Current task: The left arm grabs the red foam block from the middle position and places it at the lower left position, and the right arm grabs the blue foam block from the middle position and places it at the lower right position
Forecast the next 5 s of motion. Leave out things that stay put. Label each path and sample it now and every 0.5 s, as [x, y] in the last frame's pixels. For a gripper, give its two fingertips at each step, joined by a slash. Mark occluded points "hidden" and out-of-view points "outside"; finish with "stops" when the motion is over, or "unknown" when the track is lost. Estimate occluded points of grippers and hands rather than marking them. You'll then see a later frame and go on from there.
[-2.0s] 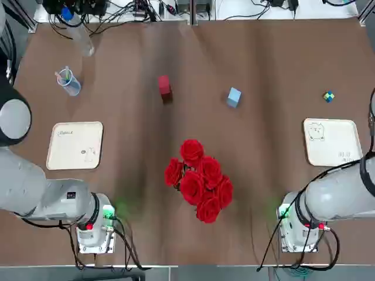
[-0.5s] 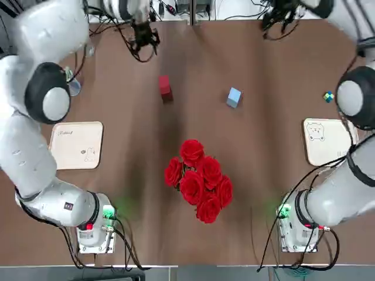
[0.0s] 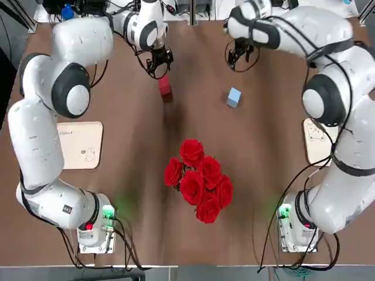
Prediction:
red foam block: [164, 85] [164, 85] [164, 85] [151, 72] [121, 76] [81, 91] [66, 118] [61, 132] [62, 137] stops
blue foam block: [234, 97] [234, 97] [234, 97] [234, 97] [234, 97] [234, 97] [234, 97] [234, 97] [234, 98] [239, 90] [252, 69]
left gripper: [152, 75]/[169, 70] [153, 81]/[170, 76] [157, 90]/[171, 85] [143, 75]/[158, 70] [113, 77]/[129, 72] [72, 92]/[89, 87] [57, 119]/[74, 114] [52, 123]/[70, 119] [53, 112]/[74, 108] [54, 105]/[76, 101] outside
right gripper: [232, 68]/[247, 62] [230, 71]/[248, 71] [235, 83]/[252, 85] [239, 80]/[255, 83] [239, 80]/[255, 84] [237, 80]/[252, 86] [229, 83]/[244, 89] [226, 89]/[241, 93] [227, 95]/[241, 99] [233, 89]/[246, 93] [245, 67]/[259, 70]

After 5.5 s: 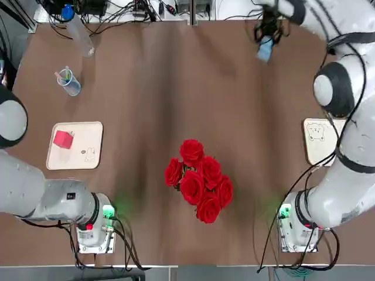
blue foam block: [265, 49] [318, 33] [351, 40] [350, 74] [348, 93] [345, 113] [343, 132] stops
right gripper: [258, 44]/[273, 47] [312, 28]/[328, 29] [346, 36]/[361, 39] [345, 70]/[360, 72] [343, 90]/[357, 92] [341, 110]/[354, 112] [339, 130]/[352, 132] [349, 118]/[359, 116] [355, 60]/[370, 54] [334, 13]/[356, 9] outside

